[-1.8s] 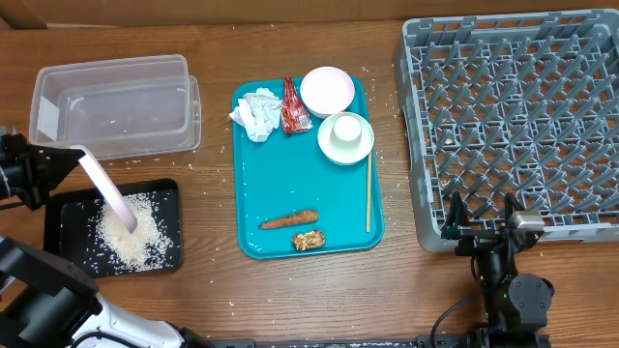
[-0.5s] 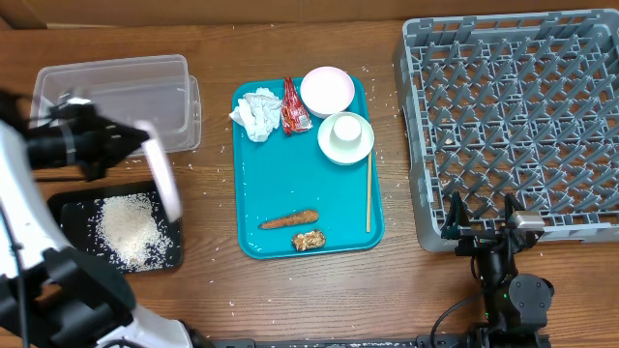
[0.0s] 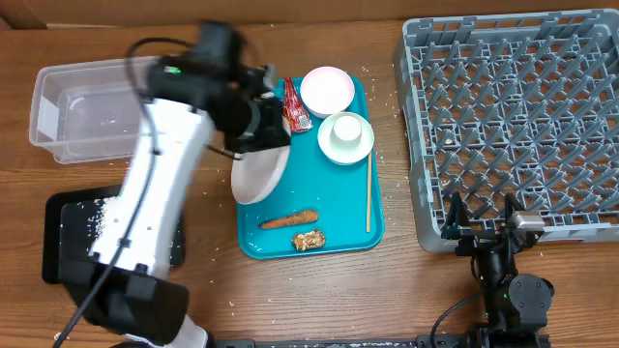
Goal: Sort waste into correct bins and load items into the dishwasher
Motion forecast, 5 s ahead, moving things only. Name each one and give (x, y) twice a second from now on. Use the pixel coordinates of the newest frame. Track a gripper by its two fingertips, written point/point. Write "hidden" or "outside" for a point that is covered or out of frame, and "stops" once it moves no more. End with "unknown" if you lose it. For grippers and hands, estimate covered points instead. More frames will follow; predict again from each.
white plate: (260, 168) (277, 169) (281, 175) stops
crumpled white napkin: hidden (256, 113) (256, 113) (256, 113) (256, 113) (256, 113) (256, 116) (234, 118) (192, 117) (149, 116) (130, 114)
robot's left gripper: (285, 139)/(285, 139) (322, 154)/(322, 154) (313, 167)/(326, 168) (300, 145)/(322, 146) (241, 94)/(277, 87) (239, 120)/(271, 111) (246, 129)/(263, 123) (252, 110)/(252, 110) (186, 47)/(187, 47) (93, 104)/(132, 69) (191, 99)/(230, 79)

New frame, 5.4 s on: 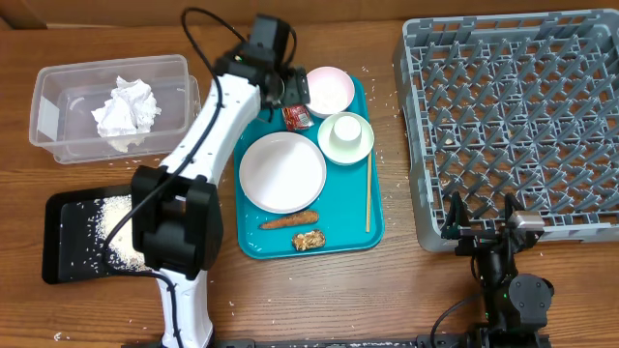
red wrapper: (294, 107) (294, 107) (296, 106) (289, 97) hidden (158, 117) stops
robot's left gripper: (260, 99)/(299, 91) (268, 116)/(299, 110) (279, 124)/(293, 121) (277, 109)/(277, 109) (155, 59)/(157, 58) (111, 120)/(139, 97) (187, 104)/(218, 92) (279, 122)/(323, 126) (286, 153)/(324, 159) (268, 140)/(314, 146) (197, 139)/(251, 132)

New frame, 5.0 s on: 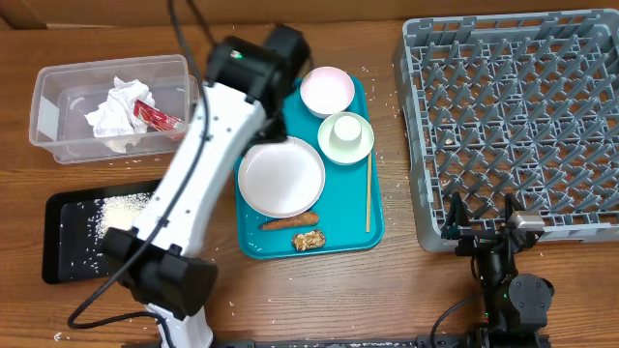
robot's left gripper: (197, 139)/(251, 132) (102, 168)/(142, 131) (107, 173)/(142, 130) (207, 178)/(254, 158) (286, 224)/(334, 231) (286, 245)/(332, 241) (291, 244)/(335, 234) (293, 243)/(330, 234) (298, 243)/(324, 236) (291, 246)/(319, 239) (288, 234)/(320, 226)

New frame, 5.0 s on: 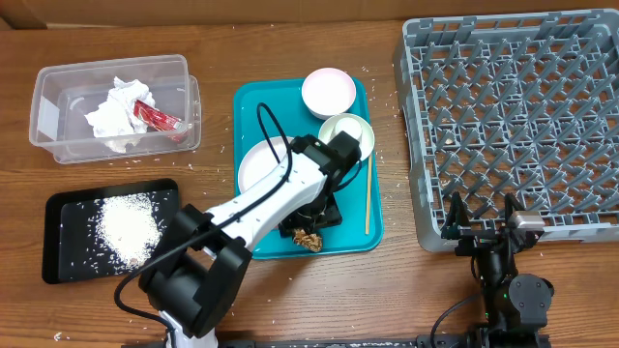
brown food chunk: (308, 240) (309, 241) (313, 241) (310, 240) (307, 241) (307, 242) (307, 242) (307, 242) (307, 243) (305, 240) (270, 222)
robot's left gripper: (288, 234)/(320, 226) (290, 247)/(332, 238) (298, 247)/(327, 240) (293, 247)/(322, 241) (254, 216)/(283, 204) (269, 217)/(311, 209) (282, 248)/(327, 244) (285, 250)/(328, 243) (292, 250)/(323, 245) (291, 249)/(321, 244) (256, 225)/(287, 218)

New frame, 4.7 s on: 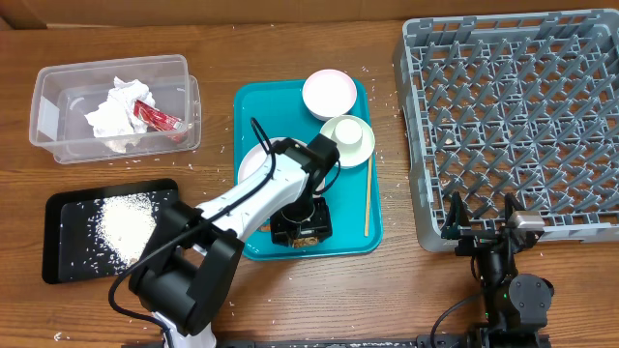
white plate: (281, 178) (281, 178) (281, 178) (281, 178) (281, 178) (281, 178) (281, 178) (281, 178) (280, 177) (279, 166) (278, 155)
brown food chunk: (305, 238) (237, 215) (156, 195) (140, 214) (128, 229) stops
robot's left gripper: (288, 245)/(319, 240) (222, 210)/(253, 200) (142, 211)/(169, 189) (118, 230)/(140, 203) (108, 245)/(139, 207) (178, 218)/(217, 192) (265, 206)/(309, 218) (268, 215)/(305, 232) (280, 220)/(310, 237) (286, 201)/(314, 216) (271, 174)/(303, 186)

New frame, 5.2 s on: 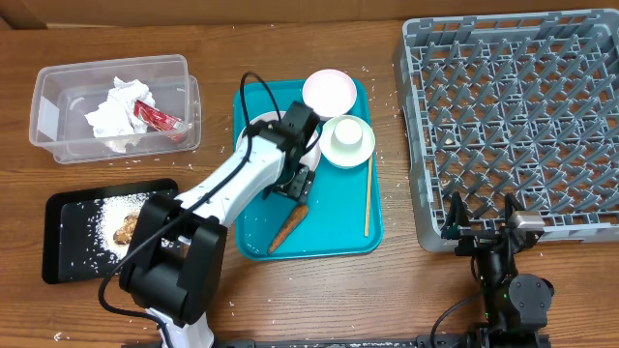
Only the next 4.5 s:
carrot: (288, 227) (288, 227) (288, 227) (288, 232) (283, 217) (178, 207) (122, 215) (109, 228) (109, 231) hidden
robot's left gripper: (259, 176)/(297, 190) (271, 194)/(315, 205) (279, 227)/(316, 240) (285, 230)/(297, 234) (273, 212)/(283, 213) (168, 199)/(176, 195) (114, 218)/(121, 209) (125, 236)/(134, 223) (114, 208)/(121, 197) (129, 164)/(164, 139)

